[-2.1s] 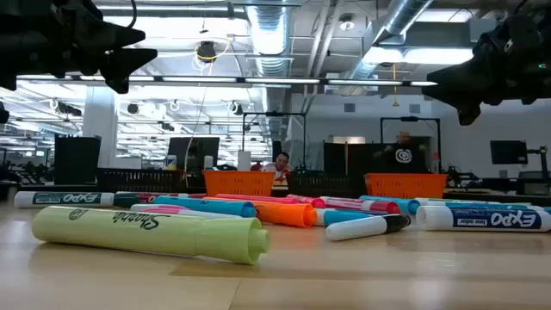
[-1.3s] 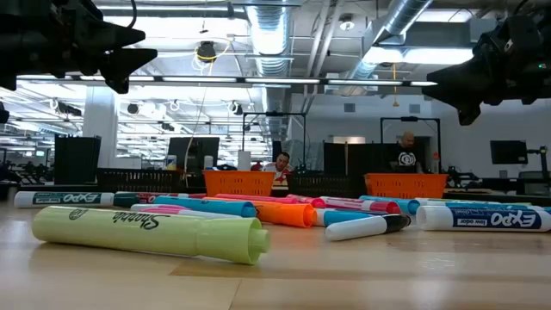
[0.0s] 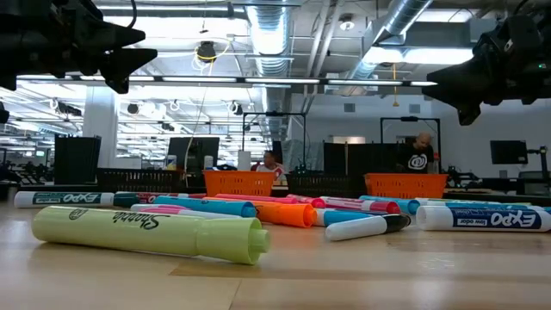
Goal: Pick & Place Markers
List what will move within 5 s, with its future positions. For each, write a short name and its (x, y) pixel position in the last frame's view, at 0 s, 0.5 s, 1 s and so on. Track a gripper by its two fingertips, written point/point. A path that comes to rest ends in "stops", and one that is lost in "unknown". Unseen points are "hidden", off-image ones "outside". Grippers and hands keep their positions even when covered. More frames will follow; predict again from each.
robot's right gripper: (426, 82)/(422, 92) (426, 77)/(422, 89) (434, 31)/(428, 45) (401, 47)/(397, 57) (375, 77)/(375, 87) (359, 61)/(361, 79) (364, 117)/(371, 127) (367, 152)/(379, 158) (368, 152)/(382, 160) (371, 191)/(386, 193) (372, 211)/(388, 210)

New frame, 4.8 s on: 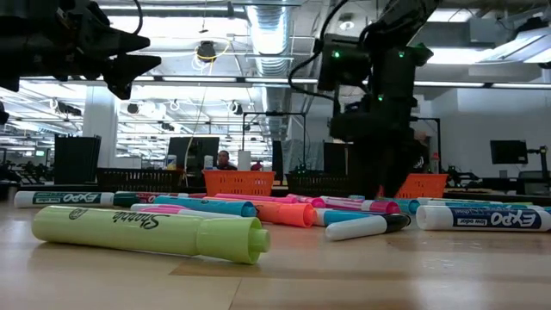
blue highlighter: (385, 204) (385, 204) (385, 203) (355, 143) (304, 44) (260, 29) (225, 16) (219, 17) (214, 18) stops
robot's left gripper: (161, 61)/(150, 45) (162, 61)/(151, 45) (162, 60)/(151, 44) (161, 48)/(150, 30) (156, 16)/outside (162, 21)/outside (194, 17)/outside (205, 23)/(199, 0) (216, 15)/outside (220, 14)/outside (218, 6)/outside
robot's right gripper: (371, 204)/(386, 205) (375, 211)/(386, 211) (375, 208)/(379, 208) (340, 136)/(344, 139) (291, 38)/(292, 46) (252, 13)/(252, 22) (209, 13)/(210, 21) (205, 3)/(206, 11) stops

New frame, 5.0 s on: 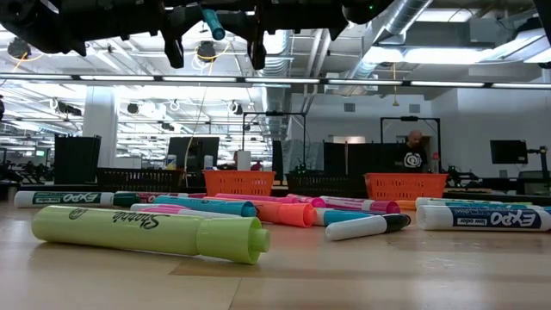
blue highlighter: (212, 20) (212, 21) (202, 42) (191, 64) (182, 87) (174, 115) (157, 143) (150, 153) (148, 167) hidden hidden
robot's left gripper: (218, 6)/outside (219, 7)/outside (219, 35)/(219, 27) (205, 61)/(205, 54) (197, 78)/(198, 74) (190, 110)/(192, 108) (172, 145)/(174, 145) (168, 152)/(170, 152) (160, 172)/(161, 173) (158, 172)/(159, 173) (168, 142)/(173, 142)
robot's right gripper: (203, 2)/(203, 11) outside/(212, 14) outside/(234, 5) outside outside outside/(369, 3) (387, 6)/(388, 20) (402, 32)/(405, 46) stops

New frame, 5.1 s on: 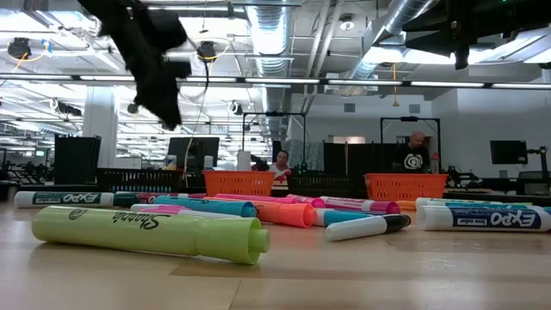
robot's left gripper: (175, 126)/(180, 122) (181, 81)/(180, 69) (161, 104)/(160, 91) (146, 103)/(147, 87) (152, 108)/(157, 87) (151, 111)/(157, 84) (96, 145)/(116, 129) (71, 169)/(82, 161) (83, 181)/(83, 176) (77, 209)/(67, 217) (93, 198)/(87, 200)

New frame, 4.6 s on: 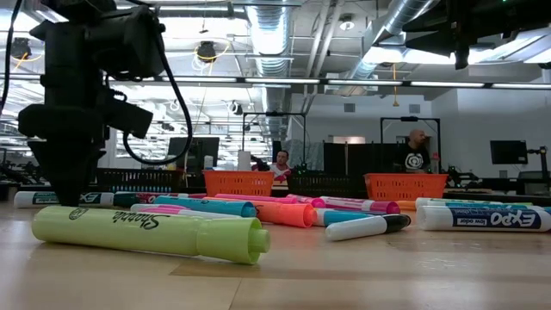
green Expo marker: (77, 200) (77, 200) (77, 200) (77, 200) (77, 200) (78, 200) (72, 200) (66, 201) (58, 202) (51, 203) (50, 205)
robot's left gripper: (81, 207)/(72, 214) (90, 201)/(84, 204) (80, 209)/(75, 215) (82, 209)/(78, 215) (84, 210)/(83, 214) (76, 212)/(75, 214) (66, 214)/(65, 215) (67, 214)/(64, 215) (68, 189)/(67, 178) (132, 141)/(134, 122) (218, 124)/(213, 112)

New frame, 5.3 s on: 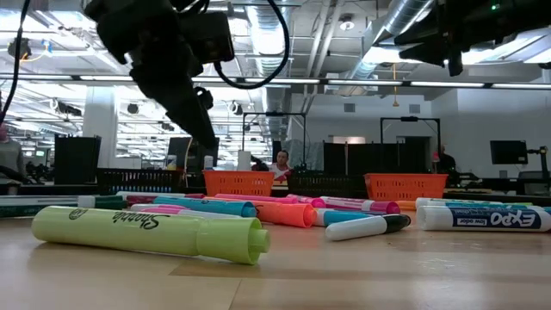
blue highlighter: (206, 207) (206, 207) (207, 207) (209, 207) (210, 208) (209, 208) (206, 208) (205, 208) (212, 208) (221, 207) (226, 206)
orange highlighter: (261, 211) (261, 211) (262, 211) (263, 211) (263, 211) (263, 211) (261, 211) (261, 211) (269, 211) (287, 210) (303, 208)
white marker with blue cap: (320, 216) (320, 216) (320, 216) (320, 216) (319, 216) (319, 216) (319, 216) (319, 216) (323, 216) (336, 215) (350, 214)
robot's left gripper: (214, 146)/(203, 133) (200, 190)/(185, 187) (199, 193)/(184, 191) (195, 218)/(182, 223) (196, 213)/(184, 218) (192, 214)/(181, 218) (209, 203)/(197, 205) (216, 201)/(201, 201) (213, 220)/(199, 223) (214, 220)/(210, 222) (216, 213)/(214, 214)

